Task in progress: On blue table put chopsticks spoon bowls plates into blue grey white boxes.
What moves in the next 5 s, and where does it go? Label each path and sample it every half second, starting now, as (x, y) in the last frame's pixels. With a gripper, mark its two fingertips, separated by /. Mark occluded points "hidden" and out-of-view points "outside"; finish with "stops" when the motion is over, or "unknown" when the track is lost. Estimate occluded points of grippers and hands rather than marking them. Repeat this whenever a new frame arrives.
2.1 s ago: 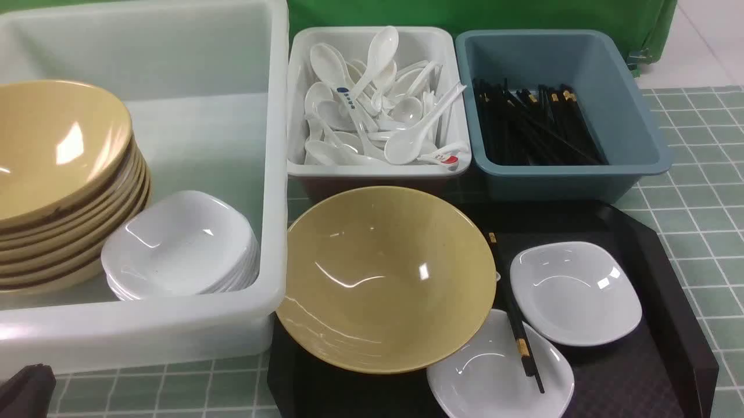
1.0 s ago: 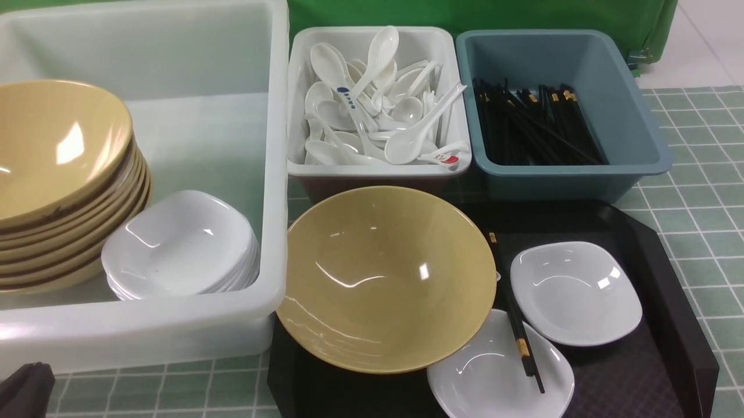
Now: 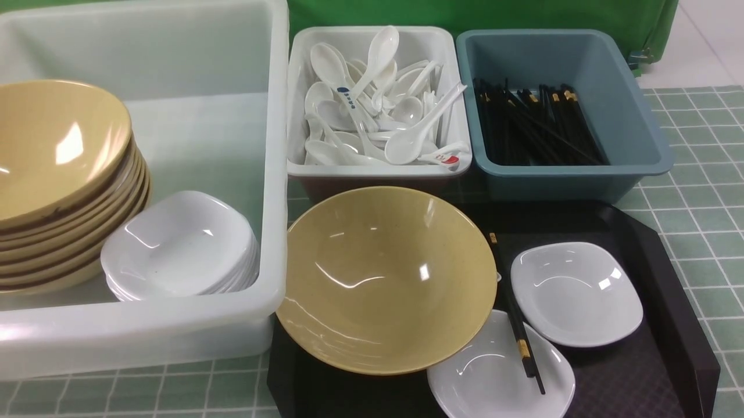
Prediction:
large tan bowl: (386, 279) (386, 279) (400, 280) (425, 281) (446, 281) (451, 283) (427, 248) (216, 81) (19, 105) (19, 131) (19, 142)
small white dish: (500, 370) (500, 370) (510, 376) (528, 385) (544, 392) (547, 393) (558, 397) stops
black chopstick with gold band: (516, 309) (516, 309) (516, 309) (520, 309) (529, 310) stops
black chopstick with gold band: (507, 295) (507, 295) (507, 295) (511, 296) (518, 300) stops
robot's left gripper: outside (116, 172)/(116, 172) (413, 254)/(414, 254) (529, 307)/(529, 307) (417, 201)/(441, 213) (356, 238)/(390, 255) (392, 209)/(393, 209) (43, 17)/(44, 17) outside outside outside
robot's right gripper: outside outside outside (743, 354)/outside outside outside outside (743, 351)/outside (735, 349)/(741, 345) (728, 351)/(736, 347) (718, 357)/(725, 352)

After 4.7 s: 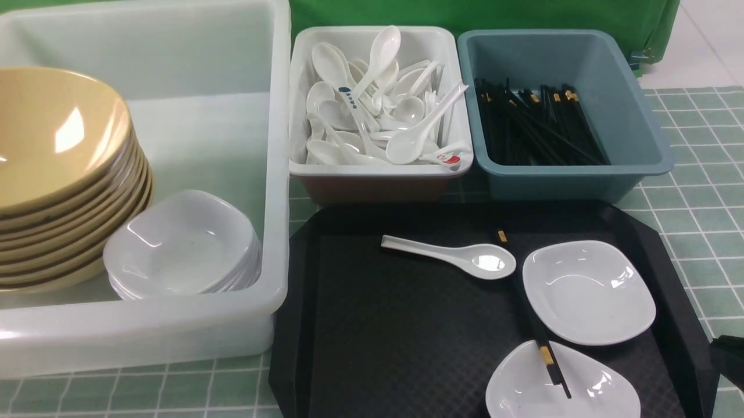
small white dish: (561, 397) (561, 397) (561, 397) (575, 401) (524, 312) (291, 231) (166, 223) (171, 233) (174, 240) stops
small white dish: (587, 293) (587, 293) (587, 293) (587, 293) (587, 293) (587, 293) (587, 293) (587, 293) (587, 293) (377, 193) (160, 165)
black chopstick with gold band: (534, 311) (534, 311) (534, 311) (529, 309) (521, 315) (517, 320) stops
black chopstick with gold band: (523, 302) (523, 302) (523, 302) (519, 300) (492, 307) (477, 312) stops
robot's left gripper: outside outside (84, 128)/(84, 128) outside outside outside outside outside outside stops
robot's right gripper: (719, 356)/(726, 352) (699, 379)/(709, 373) (623, 364)/(657, 347) (599, 404)/(619, 398) (722, 328)/(730, 324) (266, 140)/(274, 135) (212, 215)/(240, 182) (584, 274)/(618, 254) (594, 271)/(629, 262) (606, 232)/(613, 230) (224, 125)/(232, 119)

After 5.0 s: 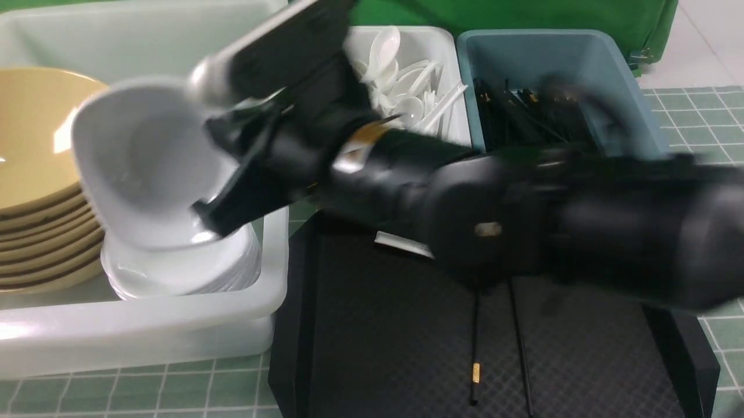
small white dish: (160, 165) (167, 217) (170, 238) stops
black chopstick with gold band: (517, 320) (517, 320) (517, 320) (543, 314) (543, 108) (530, 105) (528, 121) stops
black chopstick with gold band: (477, 312) (477, 312) (477, 312) (475, 314) (474, 316) (474, 316) (474, 316) (512, 345) (561, 52) (565, 104) (566, 124)
white soup spoon: (446, 255) (446, 255) (446, 255) (420, 258) (411, 247) (414, 243) (414, 243) (374, 269) (363, 279) (363, 279) (363, 272)
robot's right gripper: (224, 125)/(232, 119) (251, 214)/(286, 184) (503, 337)/(540, 315) (539, 337)/(543, 334) (549, 123)/(554, 120) (549, 144)/(577, 138) (473, 335)/(494, 323) (519, 360)/(525, 356) (556, 59)/(564, 56) (503, 176)/(537, 166) (359, 288)/(387, 270)

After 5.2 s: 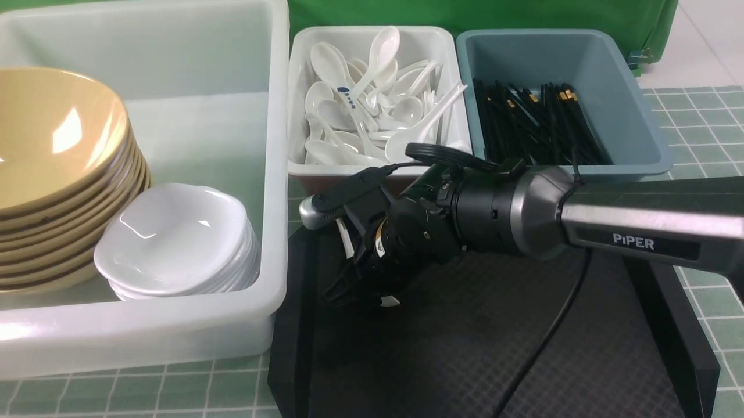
white soup spoon: (363, 267) (370, 193) (374, 140) (379, 88) (379, 100) stops
robot's left gripper: outside outside outside outside outside outside outside outside outside outside (60, 378)/(60, 378)
robot's right gripper: (354, 295)/(382, 279) (365, 214)/(377, 205) (383, 93)/(415, 84) (617, 45)/(620, 42) (692, 250)/(696, 247) (695, 400)/(699, 397) outside outside stops

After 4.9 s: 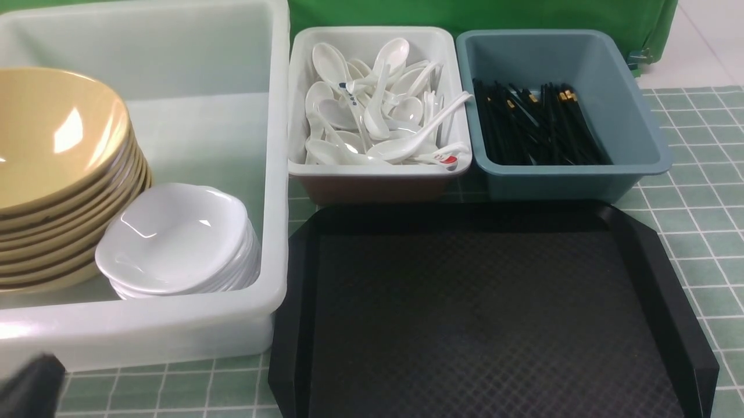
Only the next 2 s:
robot's left gripper: (50, 361)/(50, 361) (69, 381)/(69, 381) stops

